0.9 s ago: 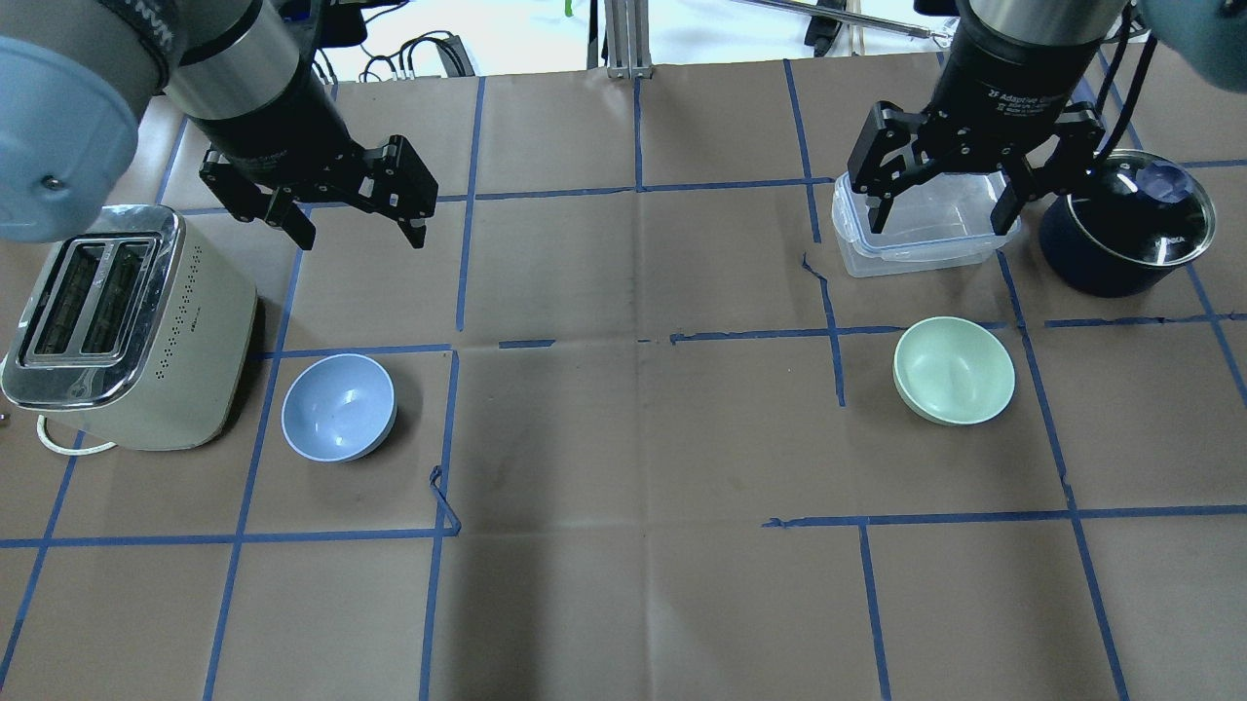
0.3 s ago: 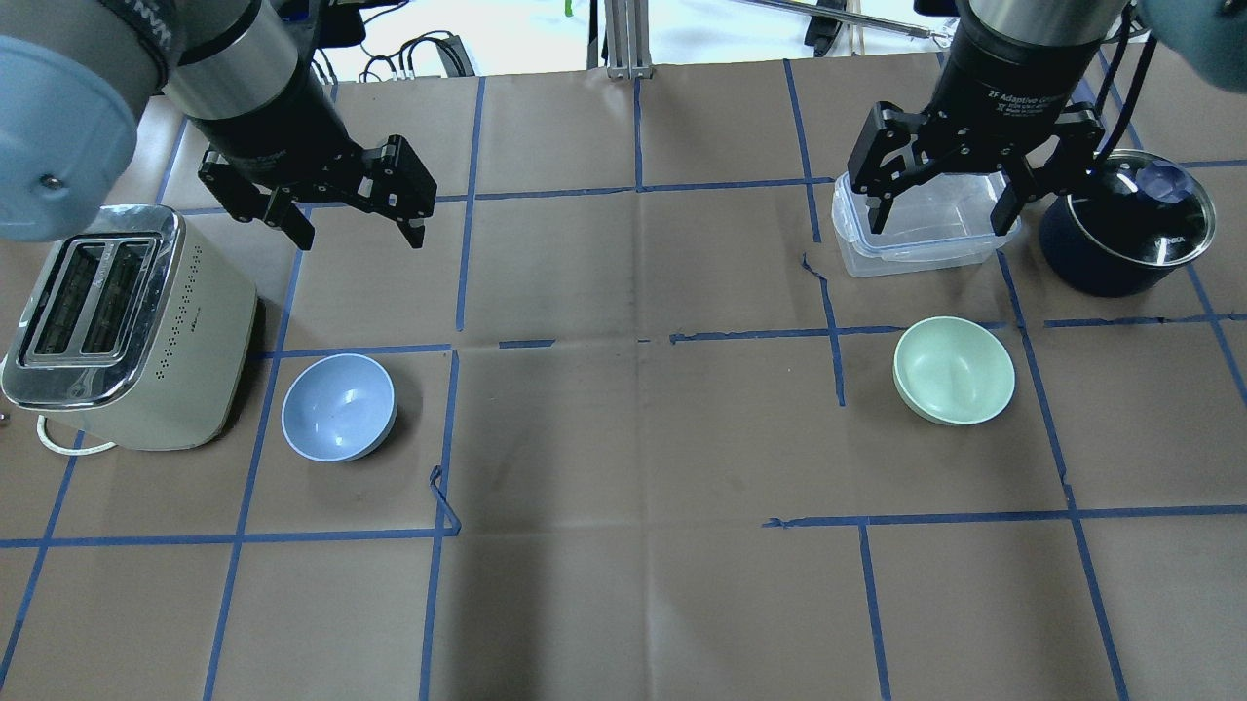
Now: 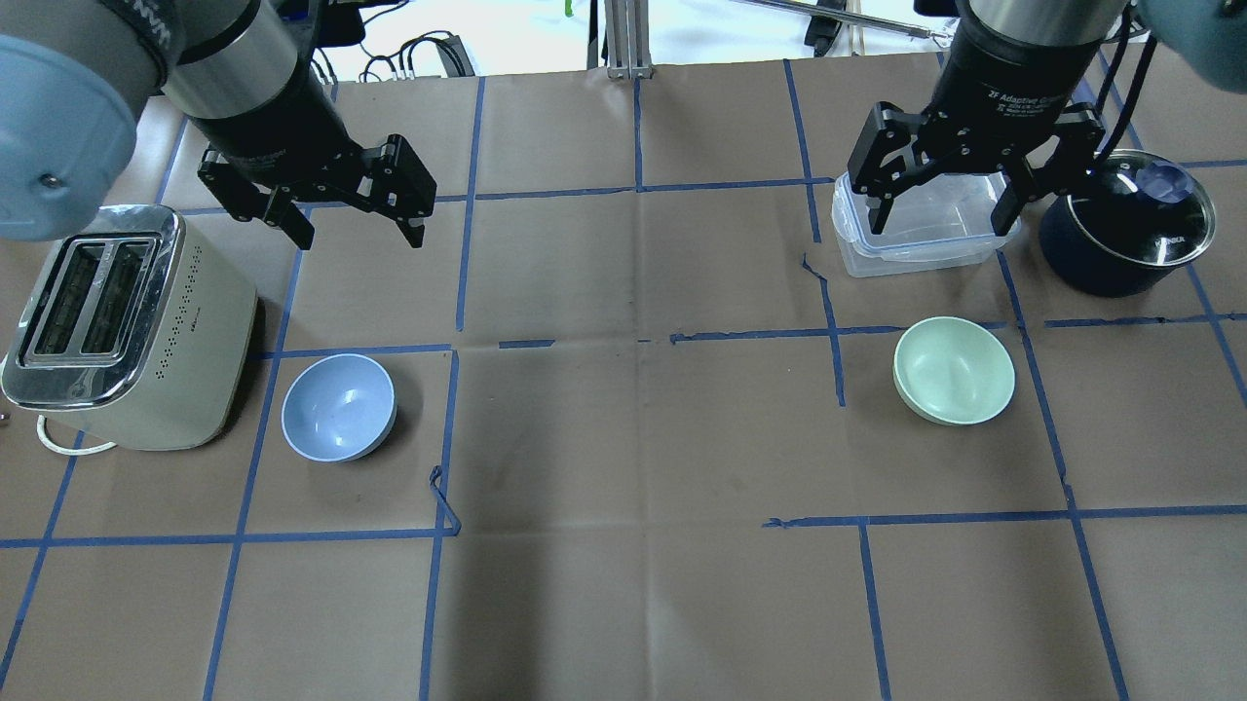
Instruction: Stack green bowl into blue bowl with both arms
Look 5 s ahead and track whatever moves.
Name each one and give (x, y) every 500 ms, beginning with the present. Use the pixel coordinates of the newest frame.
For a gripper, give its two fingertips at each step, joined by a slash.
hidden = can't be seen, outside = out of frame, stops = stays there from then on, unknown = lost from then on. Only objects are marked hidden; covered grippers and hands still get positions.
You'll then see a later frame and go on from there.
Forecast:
blue bowl: (339, 407) (339, 407) (339, 407) (339, 407) (339, 407) (336, 403) (340, 382) (422, 331) (536, 307) (581, 304) hidden
green bowl: (953, 370) (953, 370) (953, 370) (953, 370) (953, 370) (953, 370) (953, 370) (967, 375) (979, 354) (991, 316) (1010, 241)
robot's left gripper: (315, 241)/(417, 239) (306, 243)/(408, 239) (287, 290)/(380, 286) (320, 367)/(393, 368) (355, 398)/(414, 400) (375, 398)/(401, 400) (389, 383)/(393, 383) (464, 325)/(468, 325) (605, 295)/(608, 295) (665, 326)/(668, 326) (674, 330)/(693, 334)
robot's right gripper: (878, 227)/(990, 229) (889, 225)/(1001, 226) (987, 230)/(1094, 227) (1126, 275)/(1224, 276) (1082, 333)/(1170, 335) (1002, 365)/(1080, 364) (981, 386)/(1052, 385) (1008, 384)/(1043, 383) (1029, 352)/(1032, 352) (1074, 285)/(1078, 285) (1070, 231)/(1075, 231)

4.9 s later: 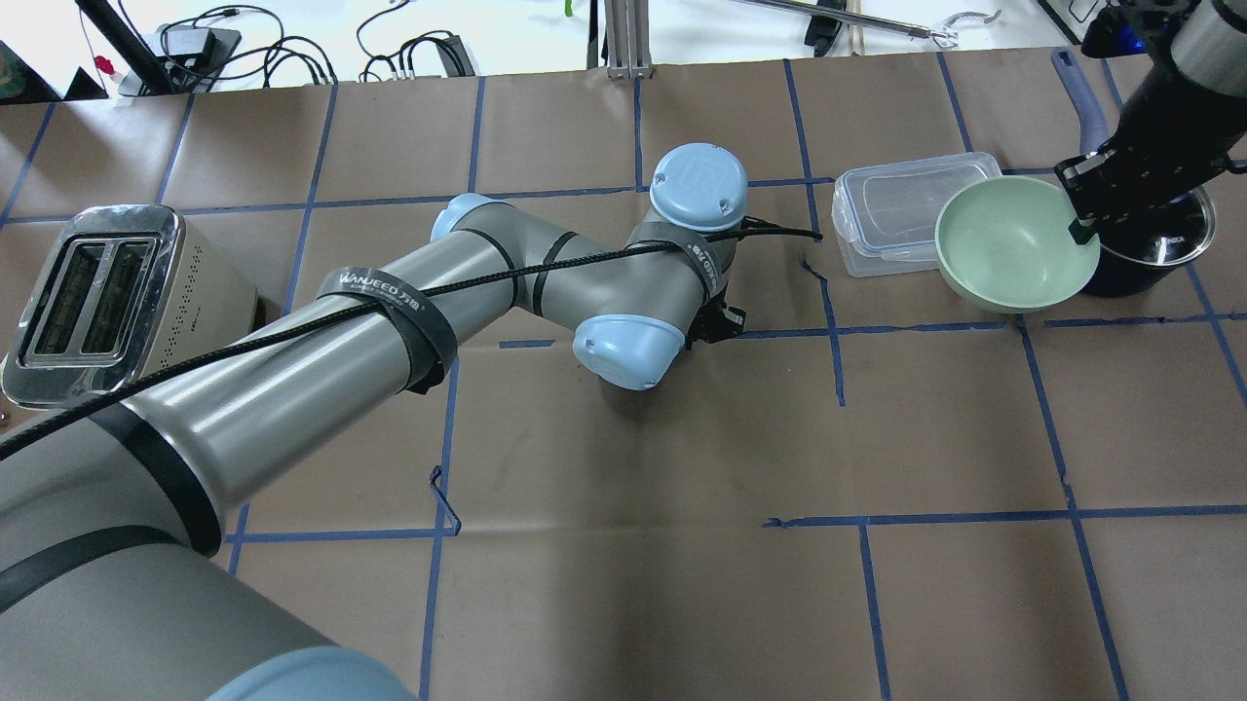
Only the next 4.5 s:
green bowl: (1015, 243) (991, 230) (893, 240) (791, 252) (702, 264) (678, 282) (654, 300) (631, 317) stops
robot's left gripper: (676, 333)/(686, 335) (655, 307)/(708, 317) (540, 262)/(625, 269) (394, 257)/(492, 261) (312, 256)/(412, 257) stops
robot's right gripper: (1078, 239)/(1082, 238) (1051, 226)/(1055, 225) (1023, 238)/(1027, 238) (878, 253)/(883, 253) (713, 281)/(717, 282) (672, 306)/(675, 306) (681, 318)/(684, 318) (678, 317)/(688, 319) (663, 268)/(725, 277) (732, 238)/(825, 247)

